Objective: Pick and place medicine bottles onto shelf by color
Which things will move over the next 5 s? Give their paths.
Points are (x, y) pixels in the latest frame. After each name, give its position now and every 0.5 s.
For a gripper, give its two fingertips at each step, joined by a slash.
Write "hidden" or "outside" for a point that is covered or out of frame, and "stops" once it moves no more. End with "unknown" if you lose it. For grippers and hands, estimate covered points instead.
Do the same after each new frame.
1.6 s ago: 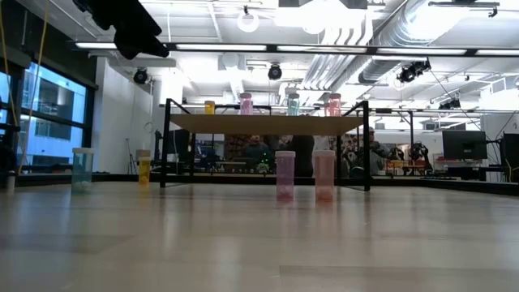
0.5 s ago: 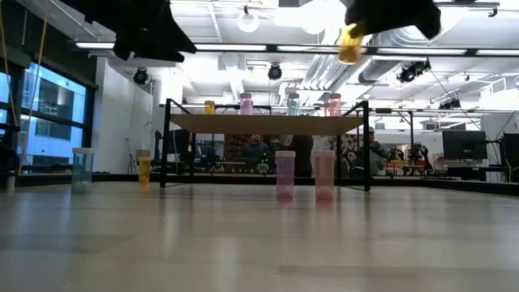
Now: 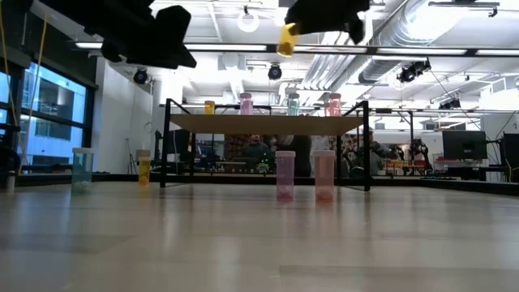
yellow pill bottle: (289, 37) (277, 33) (265, 31) (257, 42) (251, 49) (247, 48) (247, 48) (247, 49) stops
robot's left gripper: (180, 65)/(197, 65) (189, 71)/(208, 69) (211, 50)/(227, 46) (231, 44)/(244, 35) (236, 46)/(248, 37) (237, 51)/(249, 42) (243, 59)/(254, 49) (252, 63)/(264, 55) (255, 61)/(263, 55) stops
robot's right gripper: (285, 24)/(289, 31) (268, 20)/(271, 26) (264, 24)/(266, 30) (256, 36)/(258, 42) (248, 43)/(251, 48) (244, 39)/(246, 45) (244, 38)/(246, 45) (245, 42)/(247, 48) (247, 45)/(249, 51) stops

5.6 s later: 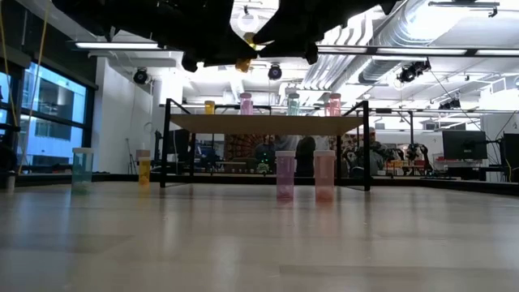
yellow pill bottle: (246, 52) (236, 59) (223, 67) (209, 75) (214, 81) (210, 77) (206, 68) (203, 88) (203, 92) (203, 96) (203, 99)
robot's left gripper: (253, 59)/(258, 56) (238, 57)/(243, 54) (209, 58)/(215, 55) (210, 77)/(216, 75) (217, 86)/(222, 84) (214, 79)/(220, 78) (205, 69)/(212, 67) (202, 88)/(211, 87) (204, 93)/(212, 93) (203, 96)/(211, 96) (203, 103)/(211, 103)
robot's right gripper: (254, 43)/(260, 55) (270, 21)/(274, 35) (280, 5)/(283, 19) stops

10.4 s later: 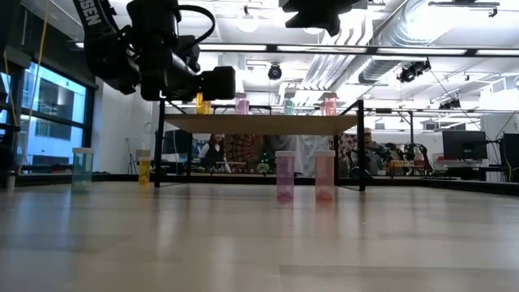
robot's left gripper: (195, 93)/(210, 93) (201, 87)/(215, 87) (200, 86)/(214, 87) (195, 75)/(210, 76) (189, 33)/(204, 36) (204, 16)/(216, 19) (219, 38)/(224, 30) (215, 69)/(219, 64) (204, 81)/(207, 80) (203, 101)/(206, 101) (203, 109)/(207, 109)
robot's right gripper: (284, 13)/(286, 26) (284, 13)/(286, 26) (284, 14)/(286, 26) (284, 14)/(286, 27) (284, 14)/(286, 27) (289, 23)/(291, 35) (288, 23)/(290, 35) (297, 10)/(300, 22) (316, 15)/(320, 24) (336, 3)/(339, 13) (336, 4)/(340, 14)

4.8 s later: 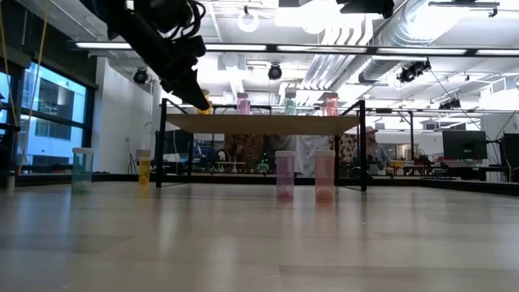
robot's left gripper: (204, 107)/(207, 107) (202, 110)/(205, 110) (201, 109)/(205, 109) (203, 107)/(207, 106) (205, 83)/(206, 81) (186, 65)/(181, 57) (168, 74)/(163, 63) (163, 79)/(157, 68) (164, 69)/(158, 56) (163, 62)/(156, 48) (157, 47)/(150, 31)
robot's right gripper: (336, 4)/(340, 14) (337, 6)/(340, 16) (337, 6)/(340, 16) (338, 9)/(342, 19) (354, 48)/(358, 58) (364, 70)/(368, 83) (384, 88)/(385, 103) (396, 74)/(393, 92) (381, 100)/(381, 112) (375, 117)/(379, 127) (379, 118)/(380, 129)

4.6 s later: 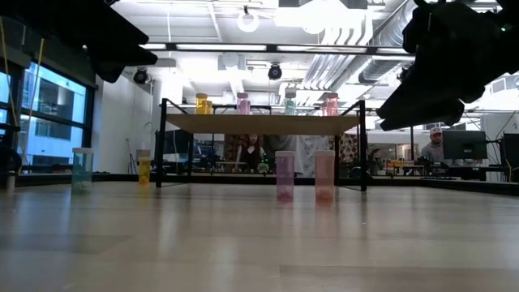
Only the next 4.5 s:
salmon-pink pill bottle: (324, 175) (324, 175) (324, 175) (324, 175) (324, 175) (324, 175) (324, 175) (324, 168) (323, 158) (329, 114)
robot's left gripper: (163, 62)/(156, 47) (156, 48)/(149, 31) (155, 51)/(148, 35) stops
robot's right gripper: (377, 117)/(380, 128) (380, 119)/(381, 129) (378, 118)/(380, 130) (360, 139)/(363, 143) (334, 147)/(344, 151) (322, 155)/(332, 158) (315, 159)/(326, 163) (315, 163)/(321, 166) (313, 155)/(318, 157) (319, 102)/(323, 106)

